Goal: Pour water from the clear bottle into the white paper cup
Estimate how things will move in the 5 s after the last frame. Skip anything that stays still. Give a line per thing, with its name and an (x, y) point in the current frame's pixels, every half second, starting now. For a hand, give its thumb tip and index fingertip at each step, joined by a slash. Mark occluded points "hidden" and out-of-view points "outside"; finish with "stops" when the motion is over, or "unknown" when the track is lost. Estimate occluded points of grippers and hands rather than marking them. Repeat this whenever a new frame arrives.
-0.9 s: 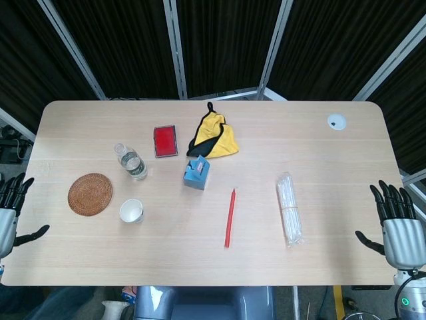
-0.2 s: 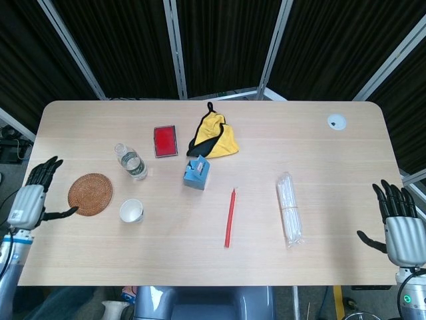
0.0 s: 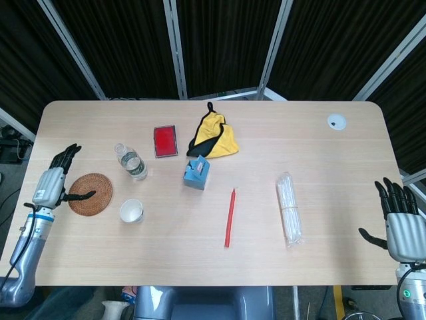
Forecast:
clear plastic water bottle: (132, 163) (132, 163) (133, 162) (135, 164) (136, 161) (106, 155) (87, 179) (90, 186) (94, 185) (95, 181) (97, 179)
left robot hand: (95, 192)/(81, 147) (119, 179)/(106, 139) (140, 171)/(126, 135) (147, 171)/(143, 155) (148, 165)/(145, 155) (120, 166)/(118, 153) (95, 190)/(96, 170) (90, 198)/(98, 176) (89, 195)/(104, 173) (91, 194)/(108, 173) (95, 192)/(114, 172)
right robot hand: (359, 229)/(375, 182) (363, 226)/(381, 179) (369, 225)/(388, 178) (370, 225)/(389, 178) (369, 225)/(387, 179) (365, 228)/(383, 181) (362, 228)/(379, 181) (366, 227)/(384, 181) (369, 227)/(389, 180) stops

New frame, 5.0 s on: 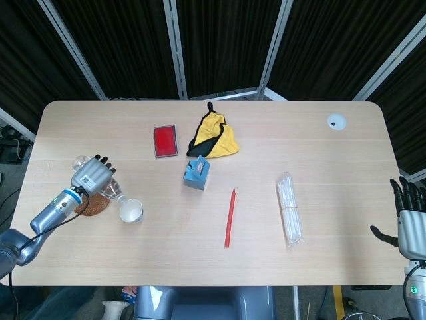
clear plastic water bottle: (97, 179) (99, 179) (98, 177) (97, 175) (97, 176) (98, 175) (111, 155) (136, 165) (146, 169) stops
left robot hand: (95, 192)/(114, 172) (97, 193)/(116, 173) (97, 192)/(116, 173) (96, 191)/(116, 171) (95, 191)/(115, 171) (97, 187)/(109, 165) (126, 166)/(124, 153) (148, 171)/(146, 161) (158, 179)/(156, 153) (151, 182)/(143, 142) (107, 189)/(97, 142)

